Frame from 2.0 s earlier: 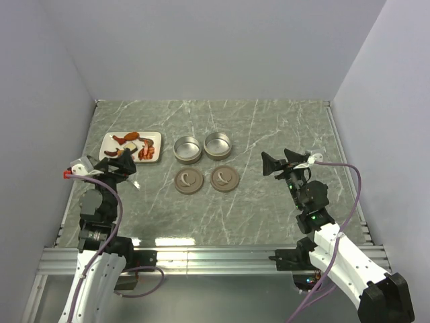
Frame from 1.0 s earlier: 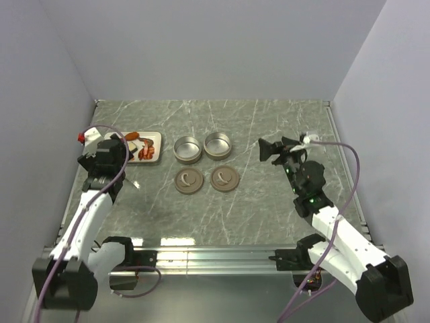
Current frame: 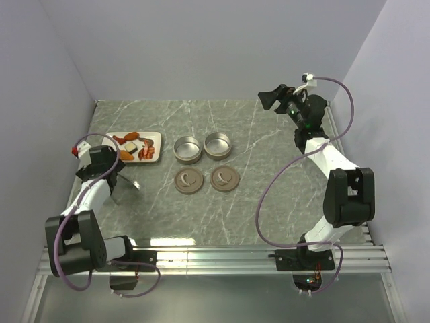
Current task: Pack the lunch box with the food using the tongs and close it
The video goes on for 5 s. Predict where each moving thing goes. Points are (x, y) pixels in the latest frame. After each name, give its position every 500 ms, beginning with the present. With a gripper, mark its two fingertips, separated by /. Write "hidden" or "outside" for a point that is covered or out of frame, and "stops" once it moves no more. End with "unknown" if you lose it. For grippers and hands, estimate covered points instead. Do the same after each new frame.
metal tongs: (116, 183) (116, 183) (116, 183) (116, 179) (116, 177) (116, 176) (113, 172) (109, 166) (116, 152) (130, 139) (133, 137)
robot's left gripper: (99, 181)/(115, 165) (99, 186)/(114, 171) (98, 185)/(111, 171) (100, 182)/(112, 169) (99, 177)/(111, 164) (100, 179)/(112, 166) (101, 174)/(108, 167) (98, 167)/(103, 162) (105, 147)/(112, 143) (120, 131)/(128, 128) (123, 125)/(132, 123)
robot's right gripper: (259, 93)/(275, 94) (264, 91)/(278, 92) (268, 92)/(281, 92) (269, 92)/(282, 92) (269, 93)/(282, 92) (270, 93)/(282, 92) (270, 94)/(282, 94) (270, 92)/(282, 92) (263, 94)/(274, 93) (245, 103)/(260, 95) (243, 121)/(259, 113)

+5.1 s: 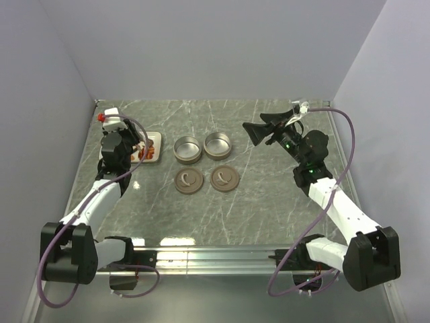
metal tongs: (134, 136) (136, 136) (137, 135) (144, 130) (158, 122) (170, 122) (174, 123) (160, 123) (146, 131) (138, 137) (139, 137)
orange-red shrimp: (146, 147) (146, 147) (146, 147) (153, 145) (169, 142) (180, 145) (188, 150) (191, 153) stops
robot's left gripper: (124, 126)/(133, 124) (128, 127)/(137, 125) (132, 125)/(136, 124) (139, 121)/(142, 121) (157, 115)/(160, 115) (171, 116)/(173, 117) (172, 117)/(181, 118) (153, 116)/(162, 116) (133, 131)/(144, 128) (126, 133)/(137, 130) (130, 134)/(140, 130)
robot's right gripper: (244, 123)/(260, 114) (246, 126)/(263, 118) (247, 126)/(264, 119) (248, 126)/(265, 119) (250, 131)/(267, 125) (255, 136)/(274, 130) (256, 140)/(274, 135) (258, 143)/(276, 138) stops

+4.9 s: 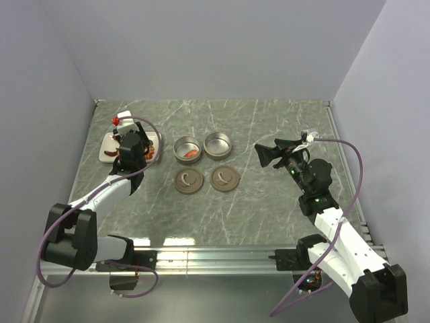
metal tongs: (139, 137) (140, 136) (140, 132) (167, 119) (180, 120) (169, 122) (139, 132) (132, 137) (136, 134) (146, 126) (168, 123)
small orange sausage: (151, 150) (151, 150) (152, 149) (180, 140) (192, 143) stops
dark red meat piece: hidden hidden hidden hidden hidden hidden (141, 154) (141, 154) (145, 151) (158, 142) (180, 142)
robot's left gripper: (129, 132)/(140, 129) (133, 131)/(139, 129) (135, 126)/(142, 125) (167, 109)/(173, 109) (177, 114)/(187, 114) (162, 115)/(173, 114) (123, 128)/(133, 125) (120, 134)/(129, 131) (124, 135)/(130, 132) (133, 125)/(138, 124) (168, 119)/(173, 119)

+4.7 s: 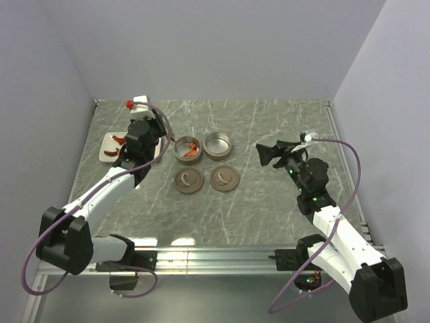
metal tongs: (158, 121) (178, 125) (179, 124) (165, 127) (151, 131) (139, 135) (141, 134) (161, 124) (175, 117) (173, 117) (159, 116)
dark red meat piece: (171, 139) (189, 145) (191, 148) stops
striped pork piece: hidden hidden hidden hidden hidden (149, 150) (151, 151) (171, 143) (186, 140) (184, 146) (183, 150)
robot's left gripper: (154, 116)/(160, 115) (176, 123)/(181, 123) (176, 120)/(185, 120) (139, 117)/(149, 115) (130, 128)/(140, 125) (131, 130)/(141, 127) (134, 129)/(141, 127) (155, 117)/(161, 116) (178, 115)/(184, 115) (177, 115)/(187, 115) (152, 110)/(162, 109)

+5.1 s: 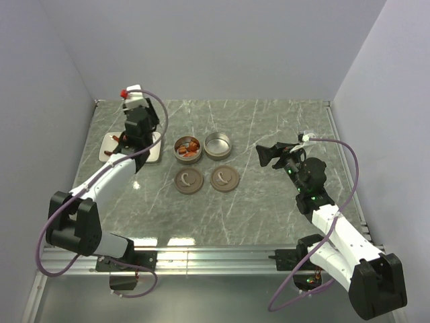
metal tongs: (148, 114) (141, 120) (134, 126) (134, 125) (135, 119) (141, 122) (140, 126) (138, 127) (137, 126) (153, 118) (168, 117)
brown drumstick: hidden hidden (147, 144) (148, 145) (150, 145) (150, 145) (150, 145) (150, 145) (150, 147) (167, 141) (180, 143)
robot's left gripper: (142, 109)/(151, 107) (125, 118)/(134, 114) (125, 121)/(133, 116) (126, 119)/(131, 116) (133, 113)/(138, 112) (137, 118)/(141, 116) (131, 121)/(138, 118) (128, 122)/(135, 119) (132, 120)/(134, 118) (138, 108)/(142, 107) (171, 111)/(175, 111)

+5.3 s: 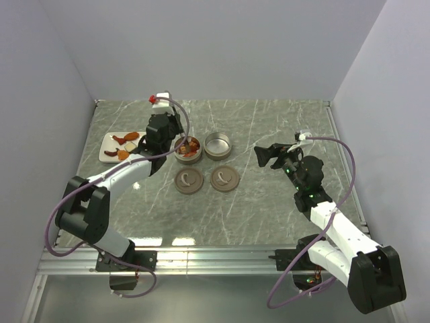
metal tongs: (175, 120) (173, 119) (139, 125) (118, 130) (113, 136) (109, 141) (107, 139) (106, 136) stops
robot's left gripper: (175, 115)/(179, 115) (169, 114)/(177, 113) (119, 126)/(128, 122) (105, 130)/(114, 125) (100, 133)/(108, 126) (95, 144)/(103, 137) (96, 142)/(104, 135) (97, 137)/(102, 132) (101, 131)/(103, 129) (97, 134)/(105, 128) (94, 139)/(103, 132)

